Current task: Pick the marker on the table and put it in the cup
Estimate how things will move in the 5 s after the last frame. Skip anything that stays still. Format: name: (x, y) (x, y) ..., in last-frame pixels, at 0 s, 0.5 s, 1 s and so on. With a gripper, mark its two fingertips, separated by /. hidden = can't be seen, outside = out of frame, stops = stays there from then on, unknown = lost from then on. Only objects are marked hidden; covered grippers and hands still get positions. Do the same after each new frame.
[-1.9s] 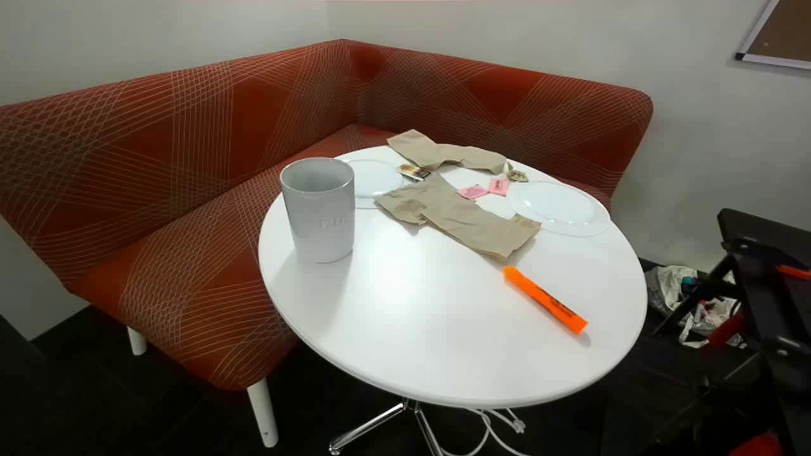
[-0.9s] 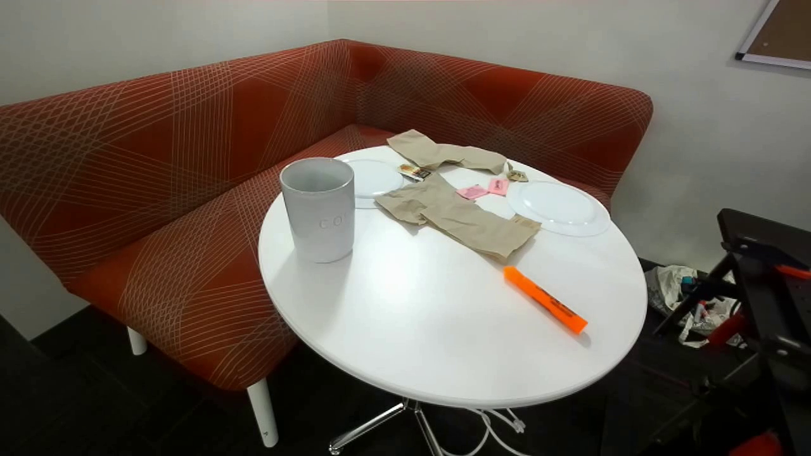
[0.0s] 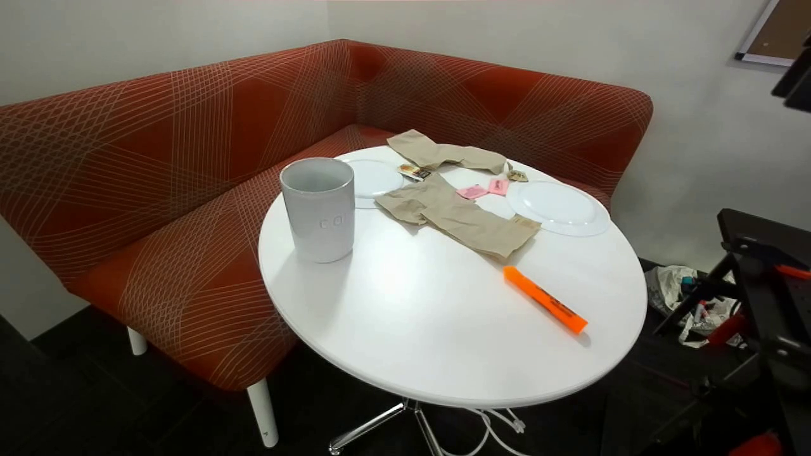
orange highlighter marker: (545, 299) (545, 299) (545, 299) (545, 299) (545, 299) (545, 299) (544, 300) (543, 278) (527, 191) (471, 107) (451, 86)
gripper: (787, 99)/(805, 110) (696, 180)/(692, 205) (635, 231)/(614, 260) (597, 249)/(564, 278) (568, 260)/(531, 290) (547, 274)/(520, 298) (531, 286)/(523, 292) (529, 266)/(521, 272) (508, 180)/(500, 186) (451, 100)/(441, 103) (433, 84)/(424, 86)

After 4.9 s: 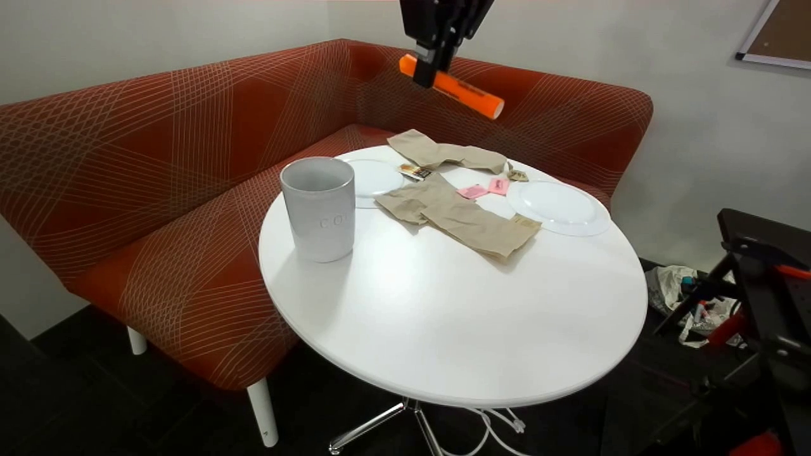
orange highlighter marker: (451, 86) (450, 89) (426, 108) (380, 92) (328, 41) (315, 29) (306, 30) (306, 50) (306, 70) (310, 90) (315, 119)
gripper: (433, 83)/(423, 86) (433, 84)/(423, 87) (405, 107)/(397, 107) (360, 90)/(354, 89) (305, 31)/(298, 26) (300, 27)/(294, 21) outside outside (284, 43)/(284, 48) (296, 80)/(296, 84) (303, 103)/(304, 108)

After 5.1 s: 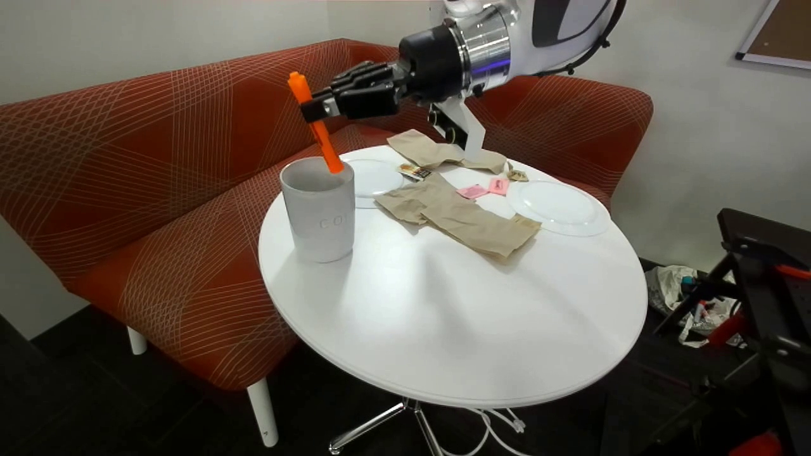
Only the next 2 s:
orange highlighter marker: (316, 123) (313, 142) (315, 183) (317, 212) (317, 212)
gripper: (303, 109)/(304, 115) (300, 132)/(301, 138) (305, 126)/(308, 144) (298, 89)/(302, 116) outside/(275, 7)

